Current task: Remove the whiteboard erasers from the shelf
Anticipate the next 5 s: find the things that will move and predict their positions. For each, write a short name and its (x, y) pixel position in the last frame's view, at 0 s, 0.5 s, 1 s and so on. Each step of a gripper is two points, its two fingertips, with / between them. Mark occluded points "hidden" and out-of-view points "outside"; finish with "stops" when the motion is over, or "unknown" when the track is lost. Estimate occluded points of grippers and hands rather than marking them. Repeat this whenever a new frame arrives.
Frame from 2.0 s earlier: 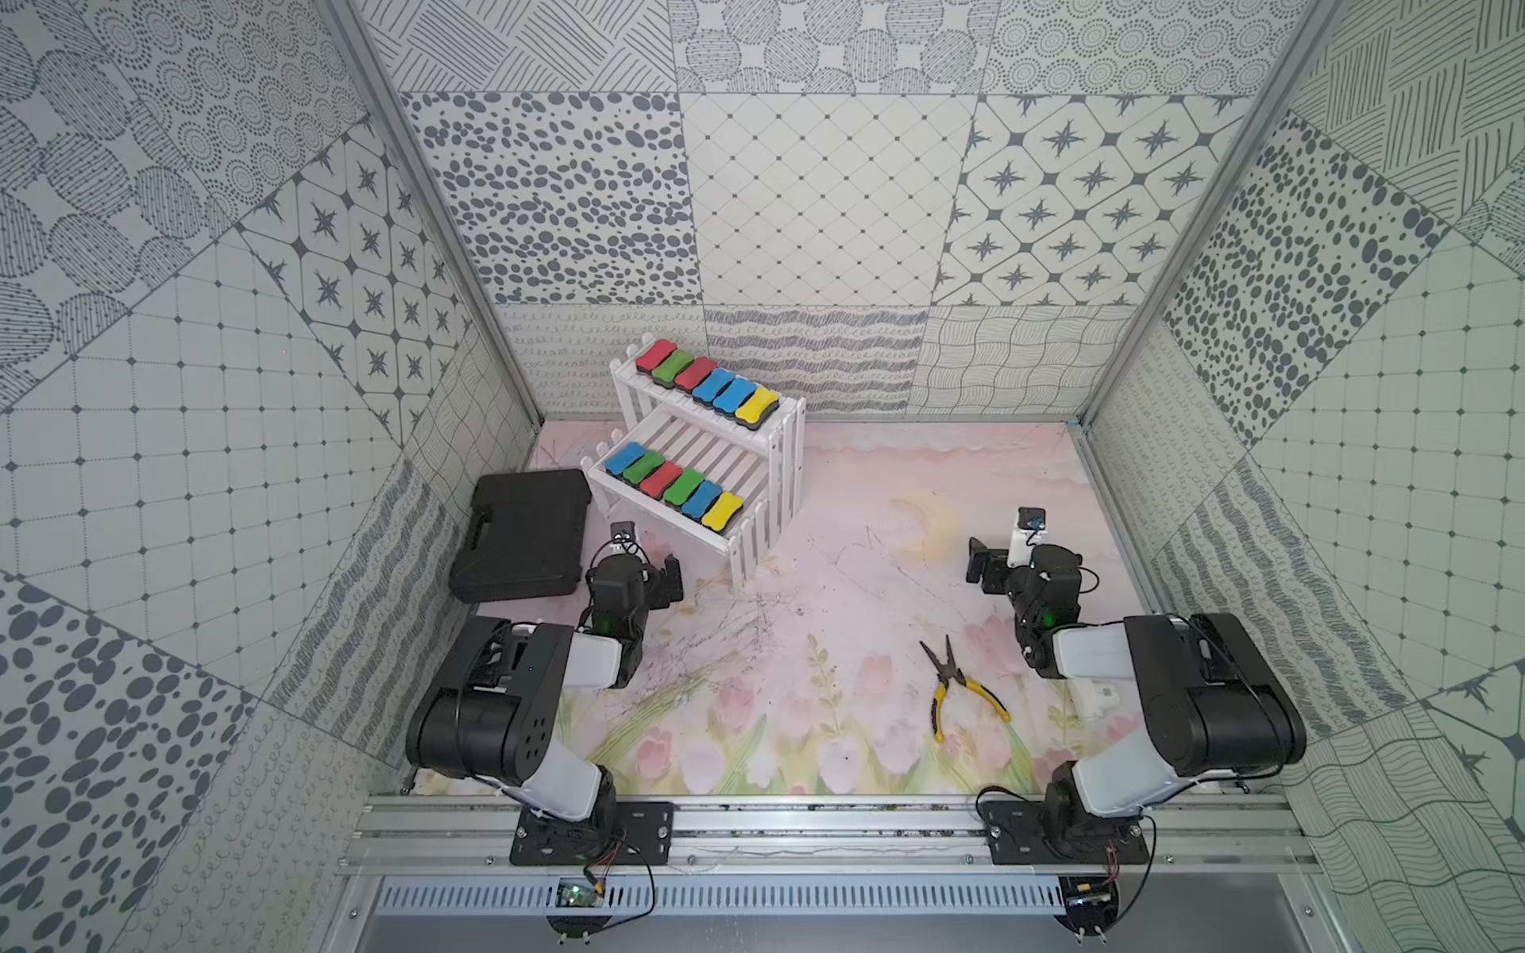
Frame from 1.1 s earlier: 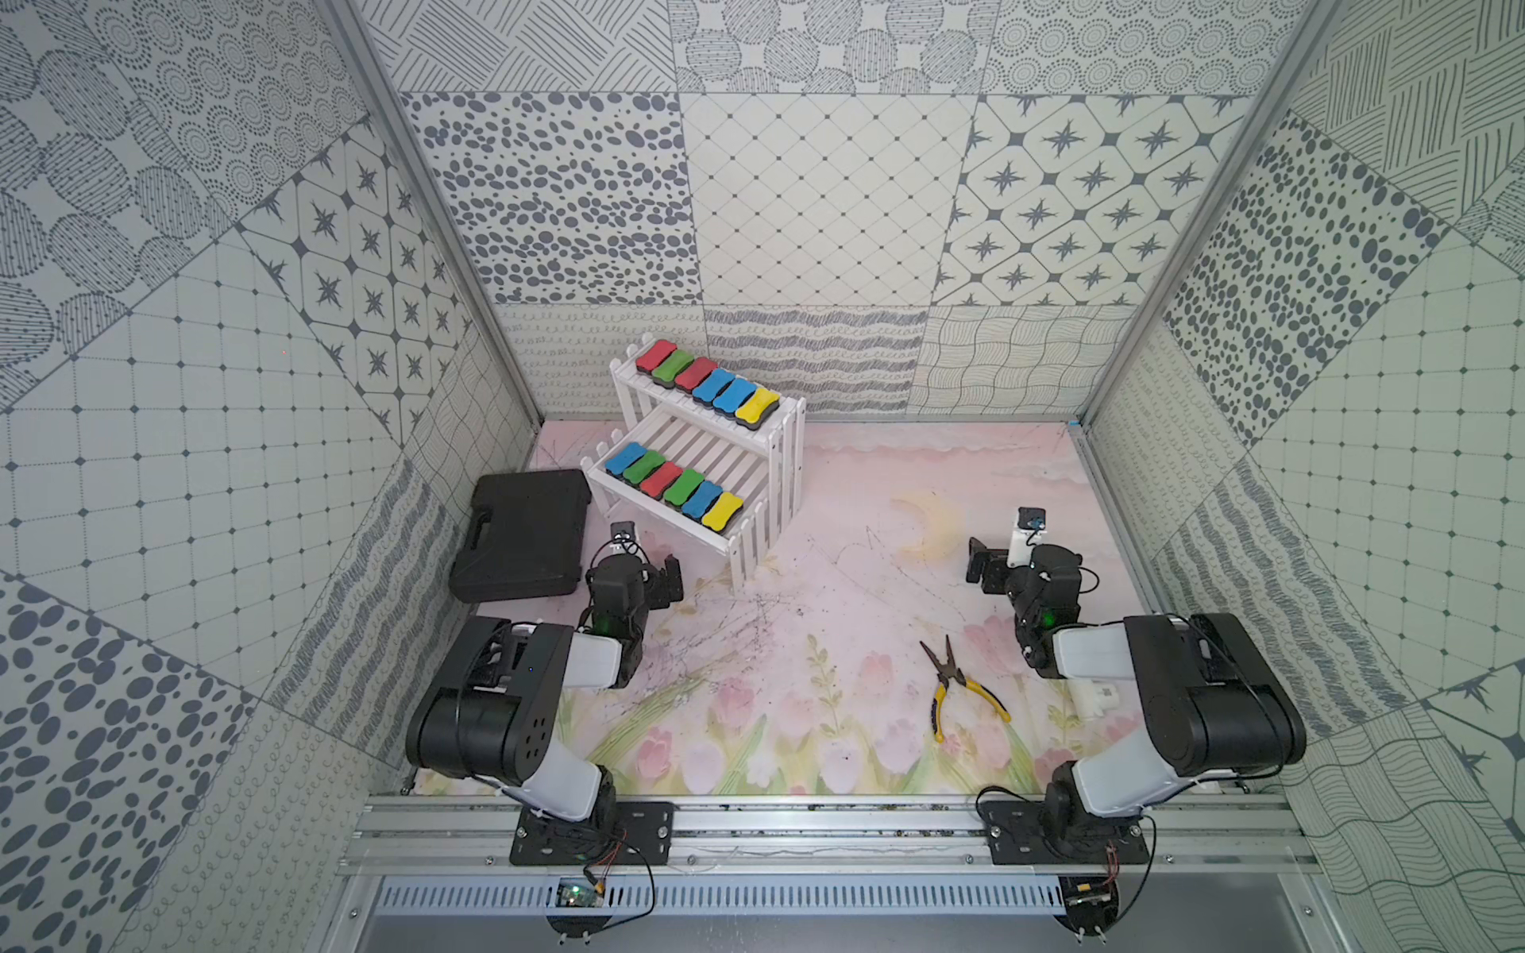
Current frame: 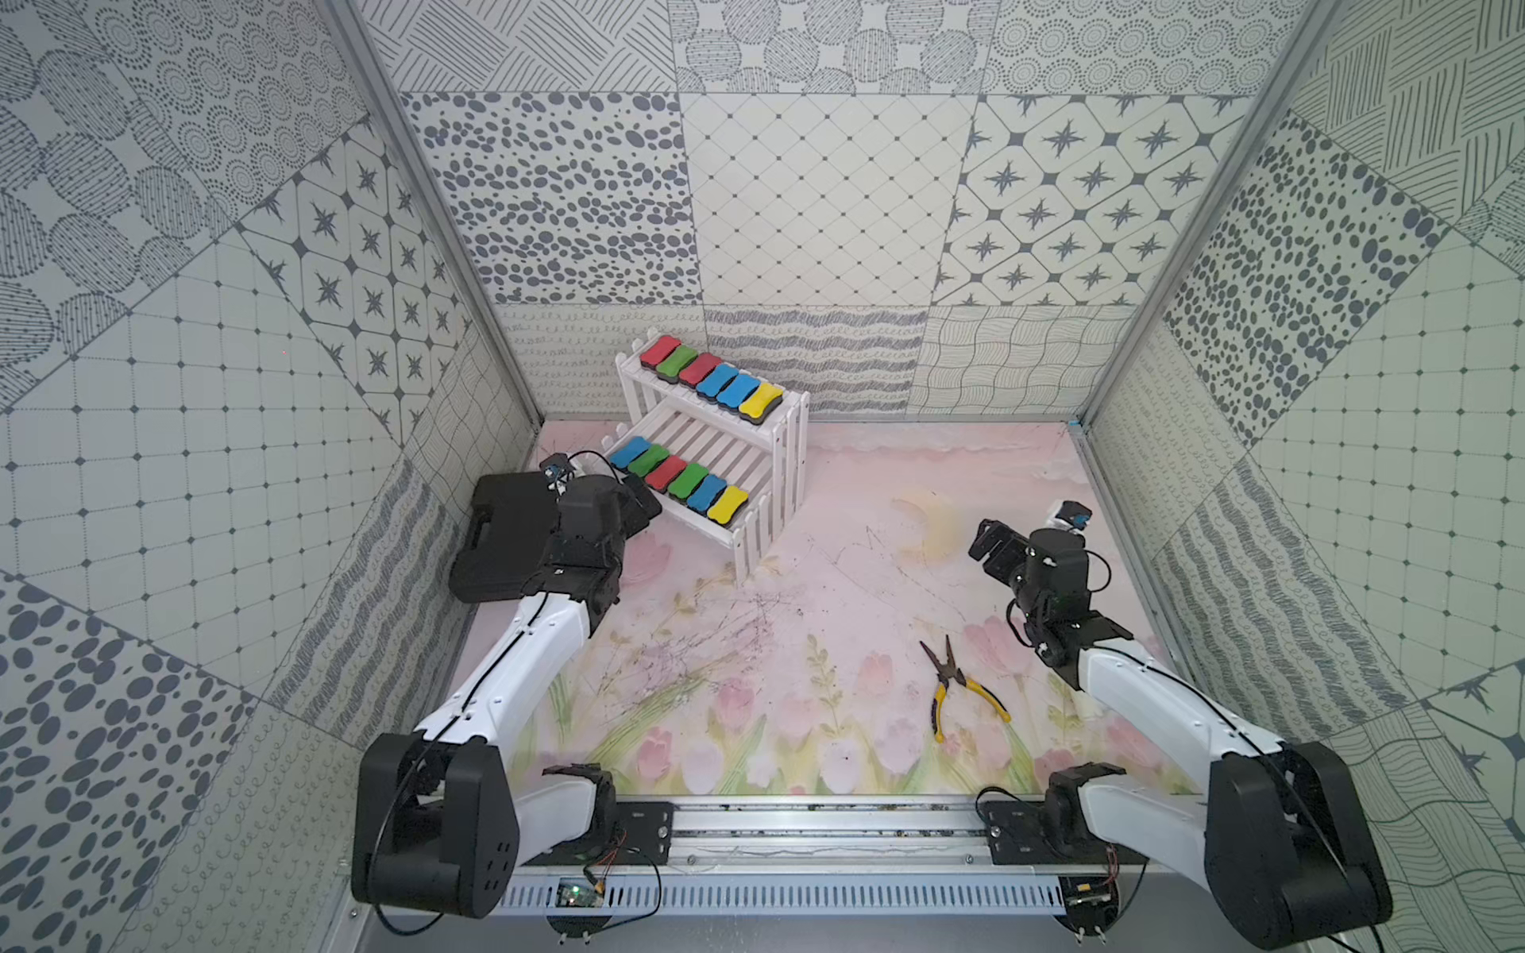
white two-tier shelf: (705, 457) (705, 457) (705, 457) (705, 457) (704, 457) (702, 459) (708, 469) (723, 480) (751, 488) (777, 491) (806, 491)
yellow eraser: (760, 403) (760, 403) (760, 403) (760, 403) (760, 402) (759, 398) (768, 399) (788, 406) (820, 412) (849, 414) (877, 417)
blue eraser: (739, 391) (739, 391) (739, 391) (739, 391) (738, 390) (735, 389) (742, 395) (761, 404) (791, 412) (820, 414) (851, 415)
blue eraser: (717, 381) (717, 381) (717, 381) (717, 381) (716, 381) (712, 383) (715, 391) (733, 402) (765, 409) (792, 412) (822, 414)
red eraser: (698, 369) (698, 369) (698, 369) (698, 369) (697, 370) (691, 374) (692, 386) (709, 397) (739, 405) (765, 407) (796, 410)
green eraser: (677, 362) (677, 362) (677, 362) (677, 362) (675, 363) (668, 367) (665, 382) (680, 397) (710, 407) (739, 410) (768, 412)
red eraser: (660, 353) (660, 353) (660, 353) (660, 353) (658, 353) (649, 359) (643, 378) (656, 395) (684, 404) (713, 407) (742, 410)
blue eraser: (629, 453) (629, 453) (629, 453) (629, 453) (628, 454) (625, 465) (630, 488) (652, 507) (682, 519) (706, 522) (734, 526)
green eraser: (648, 462) (648, 462) (648, 462) (648, 462) (648, 464) (647, 473) (654, 492) (676, 509) (706, 519) (732, 524) (761, 526)
red eraser: (667, 474) (667, 474) (667, 474) (667, 474) (667, 475) (667, 482) (679, 497) (702, 512) (732, 521) (758, 524) (787, 526)
green eraser: (686, 481) (686, 481) (686, 481) (686, 481) (686, 482) (689, 488) (703, 501) (728, 514) (758, 521) (785, 524) (813, 526)
blue eraser: (705, 493) (705, 493) (705, 493) (705, 493) (706, 494) (711, 497) (729, 505) (755, 516) (787, 524) (811, 526) (841, 527)
yellow eraser: (727, 505) (727, 505) (727, 505) (727, 505) (727, 505) (733, 506) (753, 509) (779, 518) (813, 524) (839, 526) (868, 529)
robot's left gripper: (581, 510)/(632, 479) (595, 534)/(637, 495) (595, 543)/(637, 503) (591, 549)/(636, 509) (591, 552)/(636, 512) (590, 553)/(636, 514) (591, 553)/(637, 513) (597, 551)/(643, 512) (617, 547)/(665, 512) (630, 548)/(679, 515) (646, 559)/(695, 529)
robot's right gripper: (980, 522)/(1028, 550) (825, 506)/(872, 523) (758, 484)/(792, 498) (741, 490)/(771, 502) (744, 504)/(760, 511) (751, 502)/(762, 507) (779, 500)/(786, 503) (809, 506)/(815, 507) (843, 511)/(848, 512) (869, 514)/(874, 516) (898, 516)/(903, 517)

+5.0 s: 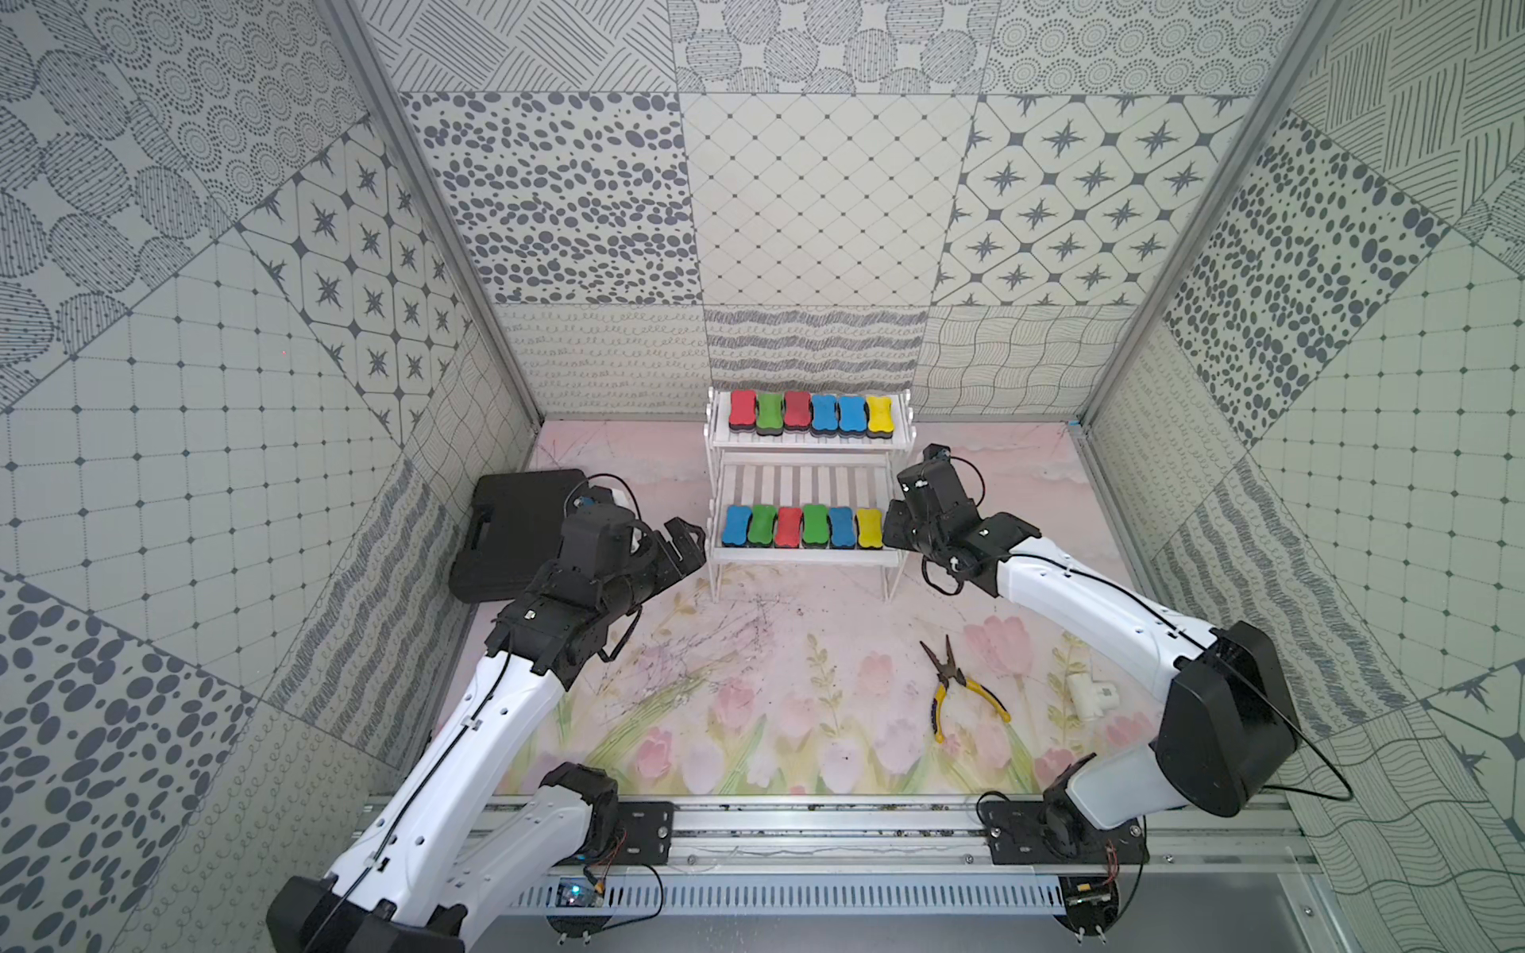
yellow eraser: (879, 417) (885, 415) (890, 412) hidden hidden hidden hidden hidden hidden hidden (927, 429)
robot's left gripper: (648, 559)/(698, 530) (672, 562)/(723, 538) (681, 559)/(734, 536) stops
robot's right gripper: (899, 516)/(904, 517) (906, 511)/(911, 512) (910, 509)/(919, 511) (924, 469)/(951, 476) (877, 398)/(904, 401) (876, 393)/(905, 395) (878, 404)/(904, 406) (878, 408)/(905, 411) (876, 408)/(907, 412) (881, 407)/(900, 409) (910, 419)/(928, 423)

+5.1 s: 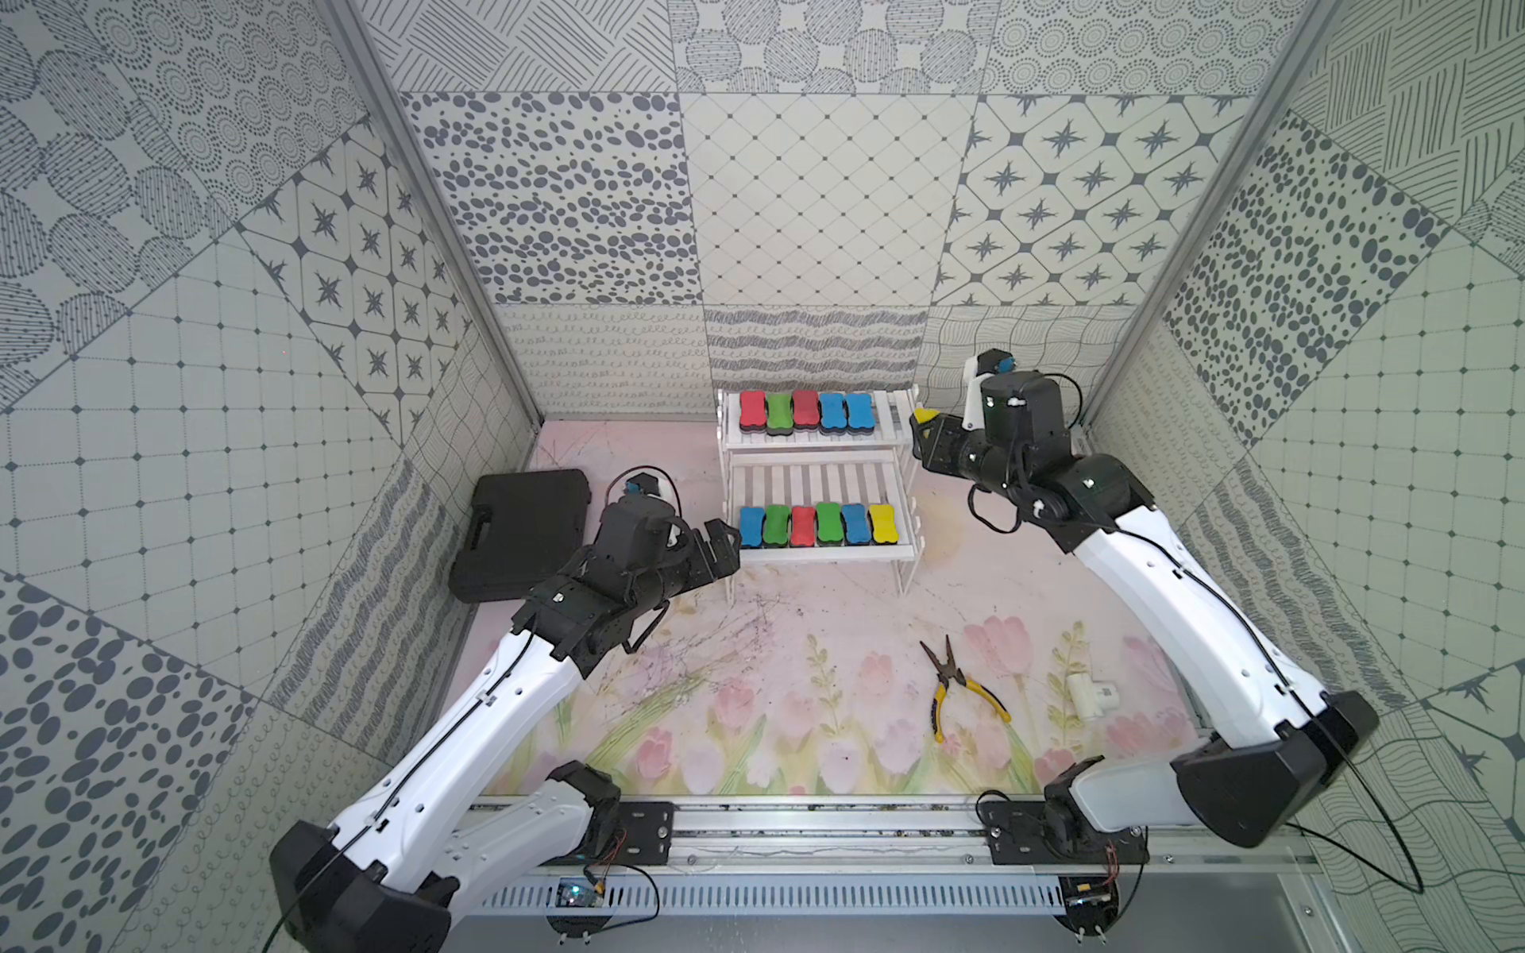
yellow eraser: (927, 429) (910, 574) (884, 641) stops
robot's left gripper: (681, 551)/(736, 532) (693, 583)/(747, 568) (693, 597)/(748, 582) (694, 599)/(749, 584) (699, 601)/(753, 587) (701, 601)/(755, 587) (703, 586)/(757, 572) (711, 569)/(766, 555) stops
robot's right gripper: (917, 430)/(935, 434) (902, 577)/(919, 578) (877, 642)/(893, 643) (875, 644)/(900, 647) (882, 620)/(911, 623) (864, 454)/(893, 456) (847, 402)/(876, 403) (843, 400)/(873, 401) (847, 406)/(875, 407) (848, 408)/(873, 408) (858, 412)/(877, 413)

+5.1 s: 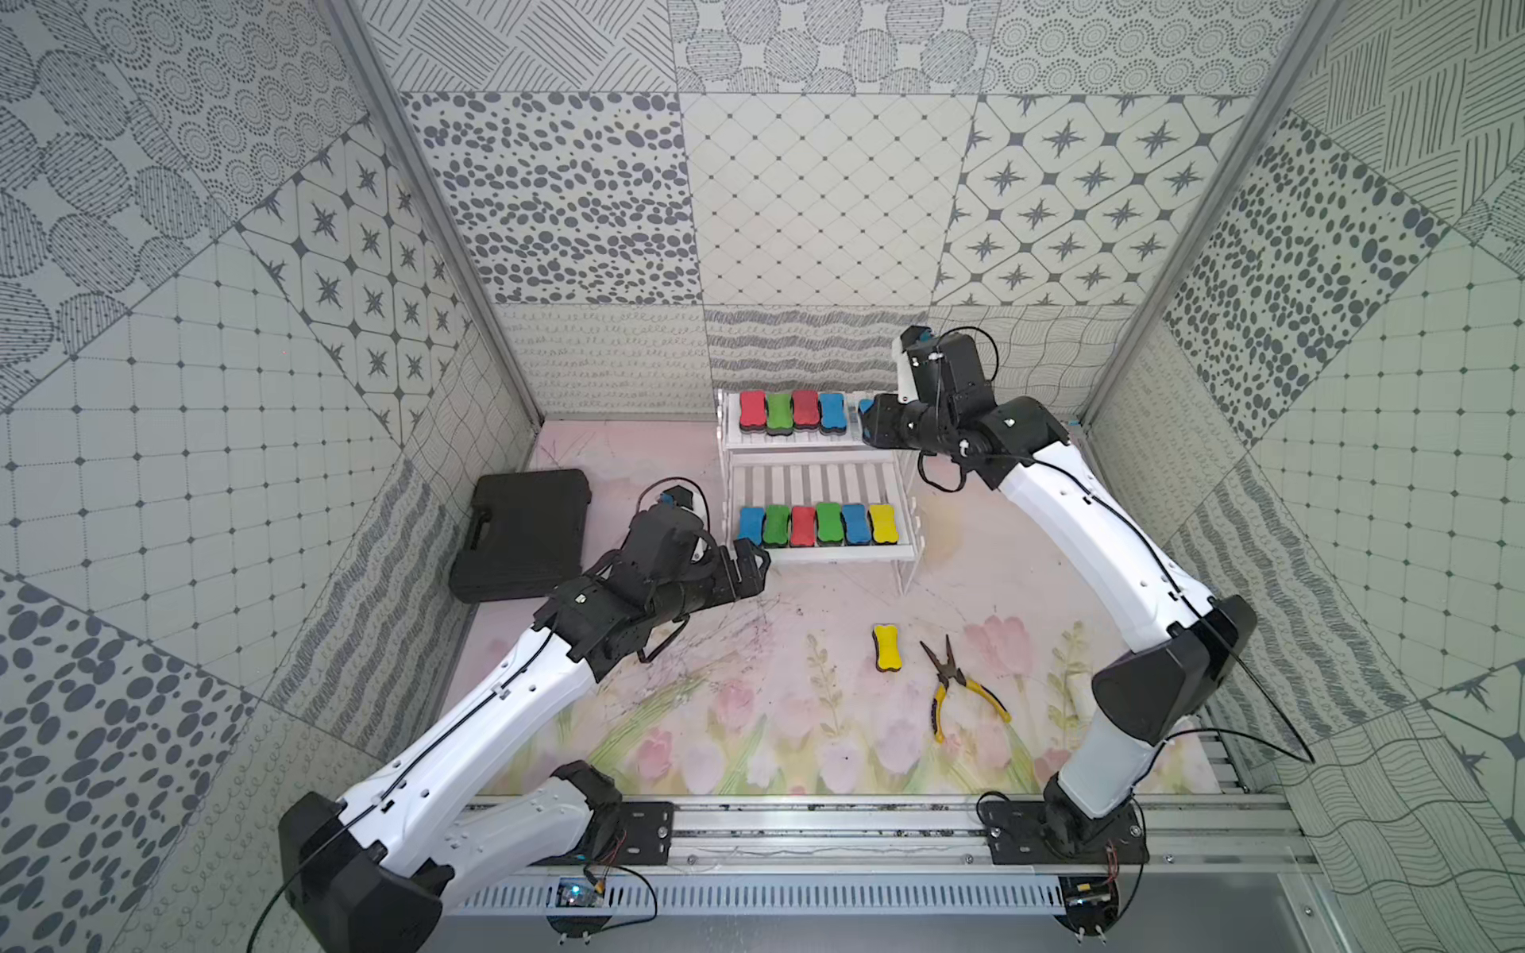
blue eraser: (870, 417) (784, 552) (699, 663) (634, 677) hidden hidden hidden hidden hidden (667, 676) (751, 690)
robot's left gripper: (711, 568)/(767, 555) (705, 576)/(761, 564) (699, 587)/(755, 575) (670, 606)/(726, 587) (618, 685)/(664, 646) (593, 711)/(623, 659) (600, 700)/(623, 641) (603, 690)/(623, 633) (596, 682)/(606, 655) (633, 674)/(646, 652) (733, 673)/(754, 664)
robot's right gripper: (866, 416)/(885, 417) (896, 522)/(913, 522) (863, 634)/(879, 634) (836, 630)/(856, 628) (818, 640)/(837, 636) (817, 638)/(836, 634) (826, 636)/(845, 632) (836, 637)/(854, 633) (849, 632)/(867, 629) (869, 628)/(888, 626) (908, 634)/(927, 633)

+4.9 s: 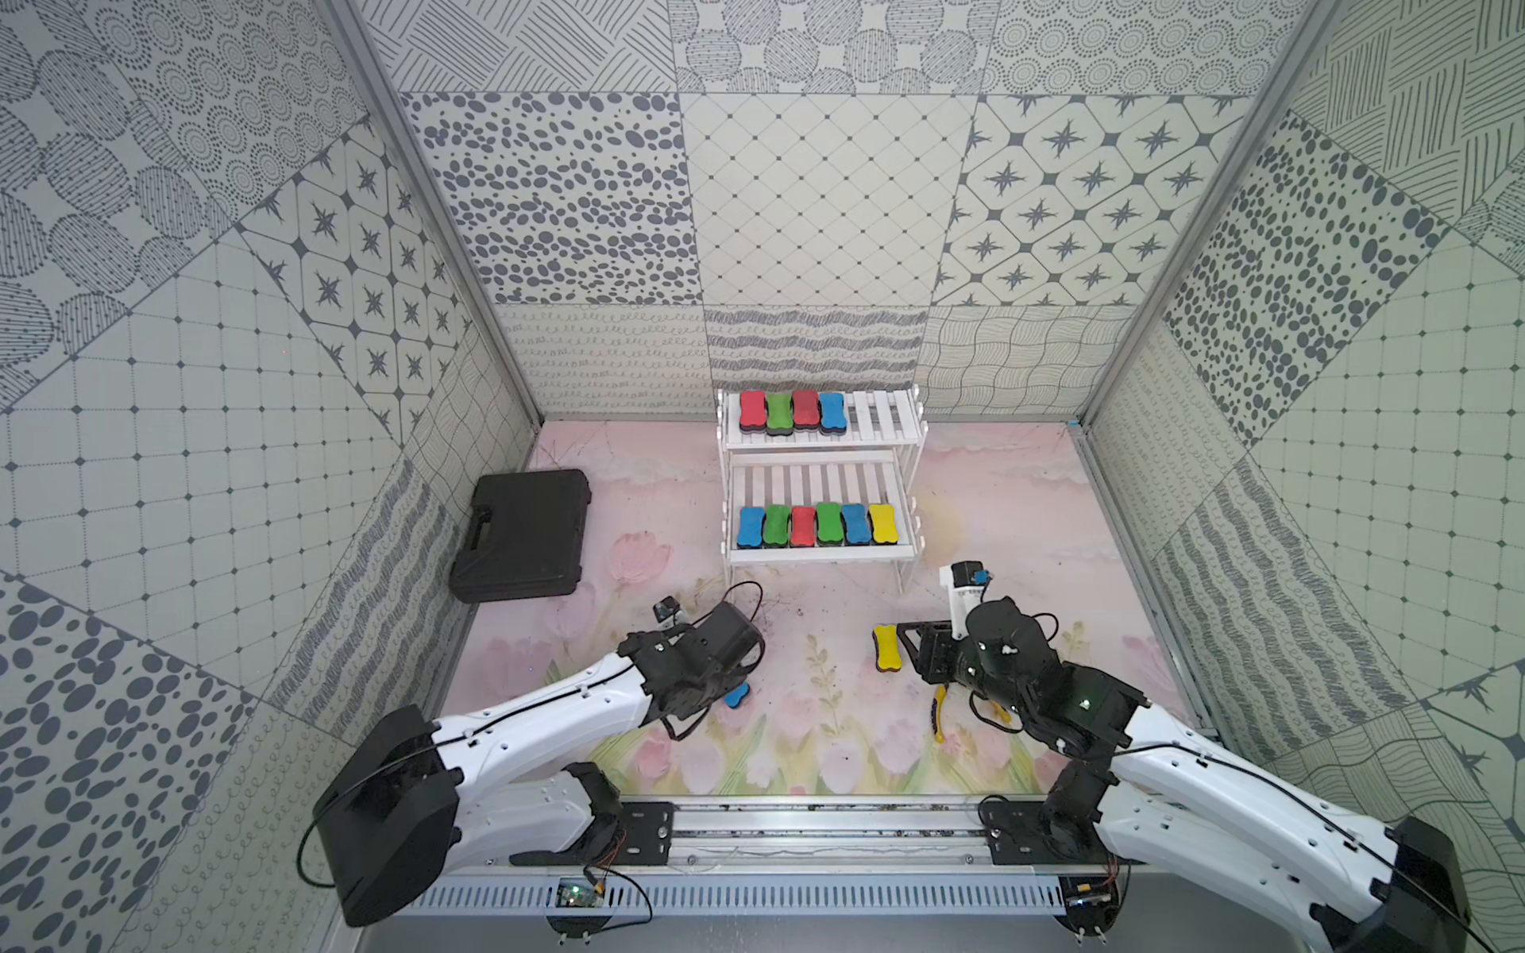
blue eraser: (732, 691) (829, 686) (852, 669) stops
robot's left gripper: (709, 672)/(729, 659) (813, 660)/(837, 660) (845, 641)/(871, 650) (835, 631)/(872, 645) (774, 616)/(835, 629) (727, 630)/(789, 634) (708, 629)/(771, 629) (702, 628)/(765, 626) (699, 628)/(762, 626) (675, 616)/(741, 605) (654, 613)/(721, 598)
robot's right gripper: (898, 628)/(917, 628) (932, 646)/(952, 646) (936, 650)/(957, 651) (934, 648)/(958, 649) (878, 509)/(905, 508) (835, 390)/(863, 390) (822, 394)/(851, 392) (817, 405)/(845, 401) (824, 406)/(852, 403) stops

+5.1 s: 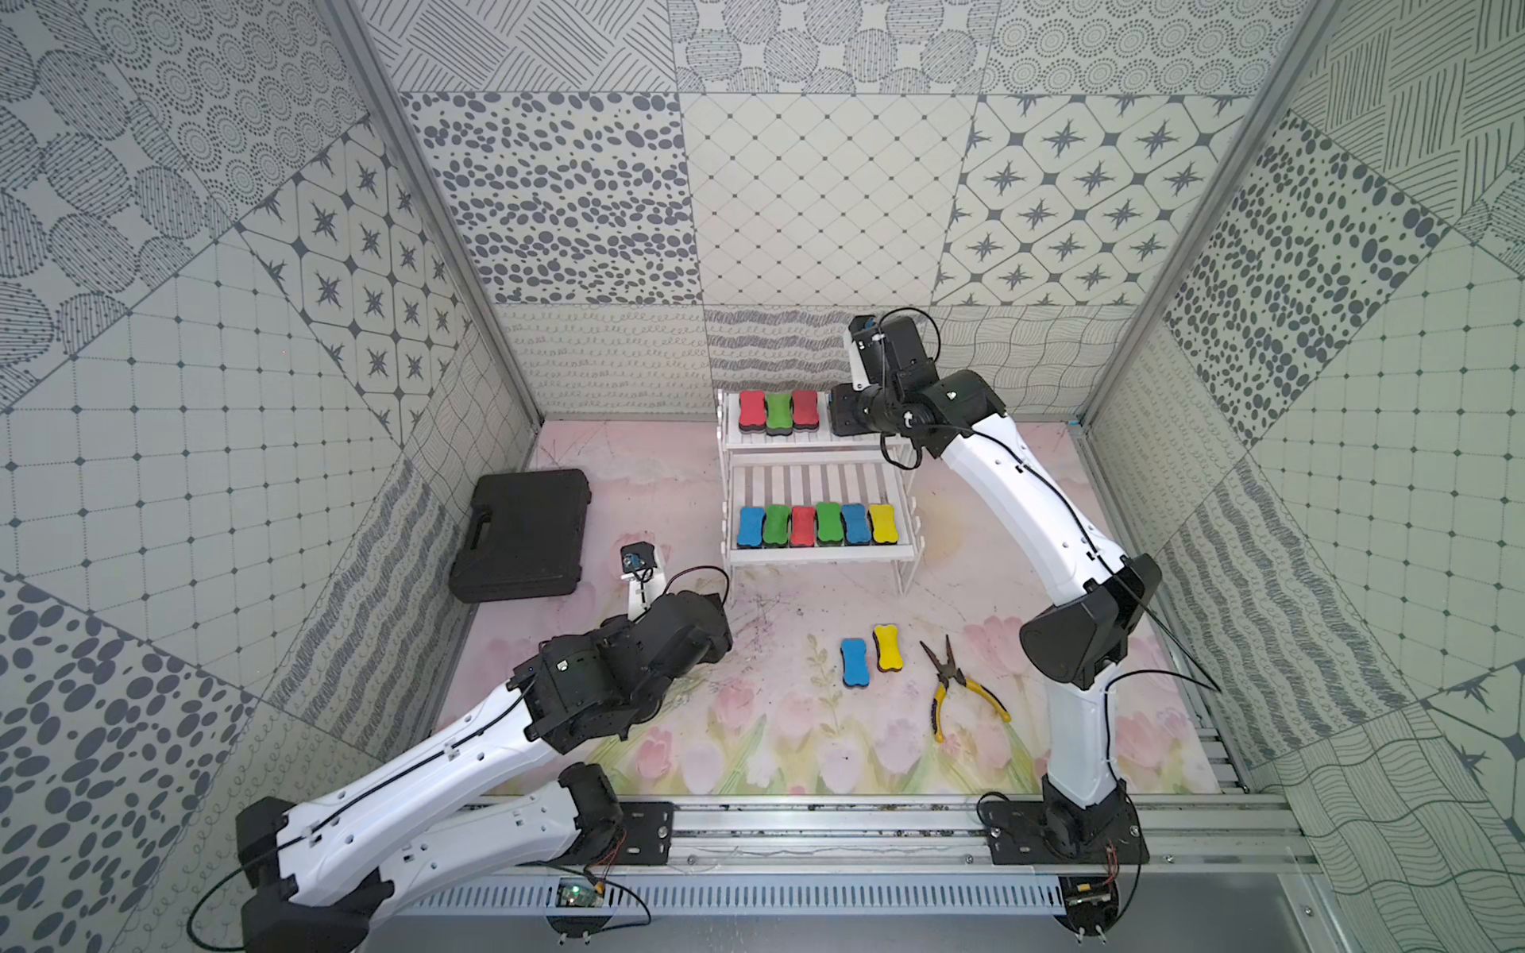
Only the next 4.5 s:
blue eraser: hidden hidden hidden (843, 417) hidden hidden hidden hidden hidden (820, 660)
robot's right gripper: (831, 407)/(852, 405) (824, 413)/(858, 409) (830, 412)/(863, 407) (826, 402)/(866, 396) (823, 418)/(850, 413) (846, 430)/(868, 427) (853, 588)/(873, 584) (804, 649)/(823, 647) (804, 651)/(832, 653) (800, 603)/(833, 601)

